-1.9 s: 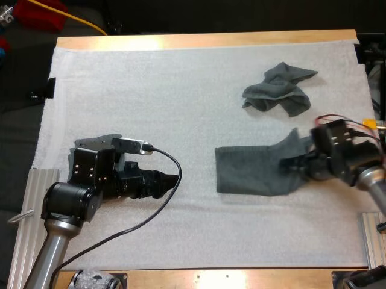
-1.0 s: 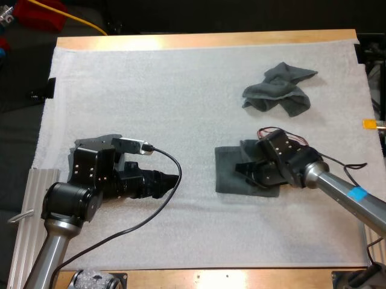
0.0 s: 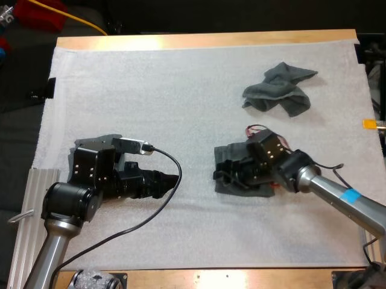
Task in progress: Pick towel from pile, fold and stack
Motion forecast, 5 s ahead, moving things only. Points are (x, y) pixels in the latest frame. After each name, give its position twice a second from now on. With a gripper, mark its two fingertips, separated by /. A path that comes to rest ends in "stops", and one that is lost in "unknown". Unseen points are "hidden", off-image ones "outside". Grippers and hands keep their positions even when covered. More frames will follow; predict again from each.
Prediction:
robot's left gripper: (158, 175)/(178, 174) (158, 175)/(178, 174) (158, 175)/(178, 174) (158, 175)/(178, 174) (159, 171)/(179, 171) (177, 167)/(197, 166) (202, 168)/(221, 163) (209, 177)/(227, 168) (212, 175)/(229, 164) (234, 180)/(252, 169) (247, 178)/(254, 174)
robot's right gripper: (218, 177)/(237, 174) (213, 183)/(232, 179) (236, 177)/(261, 168) (259, 190)/(286, 178) (267, 197)/(298, 181) stops

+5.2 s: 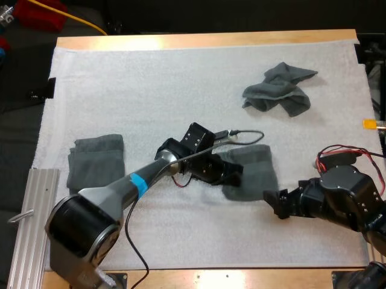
dark gray towel: (247, 173) (224, 169) (173, 154) (124, 152) (114, 157) (106, 161) (100, 164) (98, 164) stops
robot's left gripper: (243, 182)/(244, 181) (222, 169)/(223, 169) (175, 154)/(176, 154) (128, 152)/(129, 152) (102, 153)/(103, 153) (95, 162)/(96, 162) (83, 166)/(86, 166) (58, 166)/(87, 163) (70, 147)/(99, 142) (82, 142)/(109, 135) (92, 150)/(117, 143)
robot's right gripper: (267, 197)/(297, 177) (260, 190)/(290, 171) (259, 192)/(288, 173) (257, 194)/(285, 175) (245, 195)/(269, 174) (242, 195)/(265, 174) stops

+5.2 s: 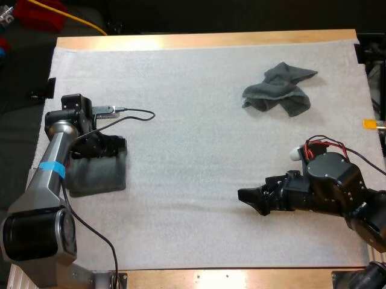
robot's left gripper: (92, 151)/(117, 144) (82, 139)/(109, 133) (86, 167)/(113, 161) (90, 177)/(117, 171) (91, 178)/(117, 172) (81, 142)/(109, 135) (82, 142)/(110, 135) (90, 142)/(120, 139) (82, 149)/(114, 149) (77, 186)/(110, 189) (76, 234)/(111, 240)
robot's right gripper: (242, 195)/(265, 174) (242, 195)/(265, 174) (242, 195)/(265, 174) (242, 195)/(265, 174) (242, 195)/(265, 174) (242, 196)/(265, 173) (262, 176)/(289, 157) (310, 155)/(346, 140) (348, 175)/outside (355, 196)/outside (364, 217)/outside

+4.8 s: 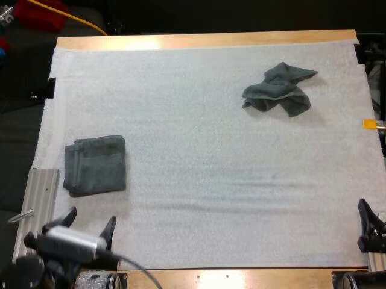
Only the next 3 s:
robot's left gripper: (76, 215)/(111, 219) (79, 249)/(113, 256) (78, 244)/(113, 251) (85, 211)/(118, 218) (91, 210)/(122, 216) stops
robot's right gripper: (361, 206)/outside (367, 238)/outside (368, 237)/outside (353, 211)/outside (344, 211)/outside stops

